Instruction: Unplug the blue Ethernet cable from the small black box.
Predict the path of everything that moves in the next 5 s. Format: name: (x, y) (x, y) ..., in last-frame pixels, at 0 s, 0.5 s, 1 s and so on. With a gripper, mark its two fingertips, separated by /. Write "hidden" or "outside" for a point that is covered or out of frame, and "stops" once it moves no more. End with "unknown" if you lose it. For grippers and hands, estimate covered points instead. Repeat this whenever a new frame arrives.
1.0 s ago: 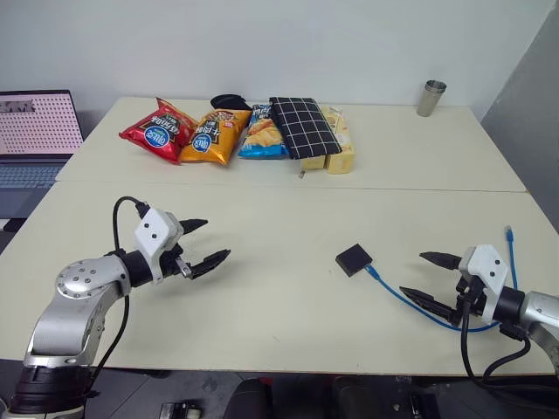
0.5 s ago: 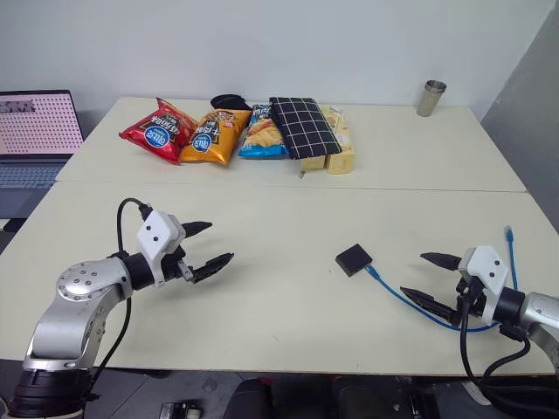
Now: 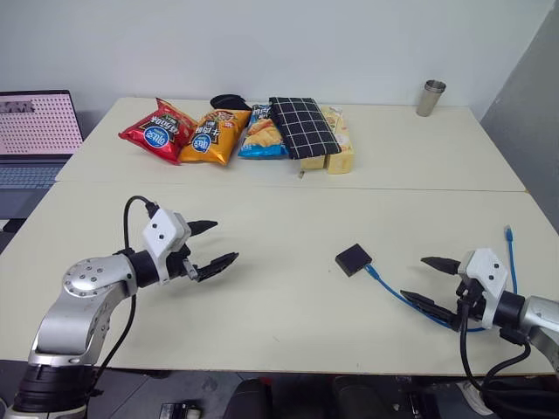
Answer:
small black box: (354, 260) (354, 260) (354, 260) (349, 255) (315, 244) (301, 246) (296, 247) (292, 267) (297, 264) (296, 263) (293, 266)
blue Ethernet cable: (452, 290) (452, 290) (452, 290) (452, 286) (430, 260) (419, 252) (416, 252) (414, 256) (416, 255) (415, 256) (414, 262)
left gripper: (218, 223)/(238, 254) (245, 238)/(258, 273) (269, 246)/(275, 286) (281, 242)/(290, 278) (289, 235)/(300, 258) (299, 236)/(304, 248) (297, 243)/(300, 249) (297, 264)/(297, 263) stops
right gripper: (420, 260)/(400, 292) (407, 266)/(384, 297) (377, 267)/(363, 283) (368, 257)/(362, 264) (334, 233)/(334, 241) (320, 230)/(321, 239) (314, 230)/(317, 241) (323, 237)/(321, 266) (321, 250)/(315, 271) (316, 251)/(312, 265) (313, 258)/(311, 264)

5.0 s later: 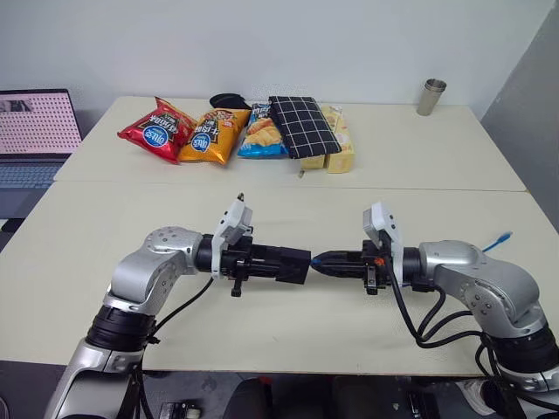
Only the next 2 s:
small black box: (293, 266) (283, 253) (271, 231) (260, 218) (249, 204)
blue Ethernet cable: (414, 262) (424, 257) (437, 247) stops
left gripper: (300, 265)/(300, 262) (288, 250)/(290, 249) (274, 227)/(279, 228) (246, 220)/(258, 227) (219, 213)/(237, 225)
right gripper: (313, 258)/(311, 264) (334, 231)/(325, 242) (359, 191)/(343, 208) (353, 205)/(340, 225) (348, 219)/(336, 243)

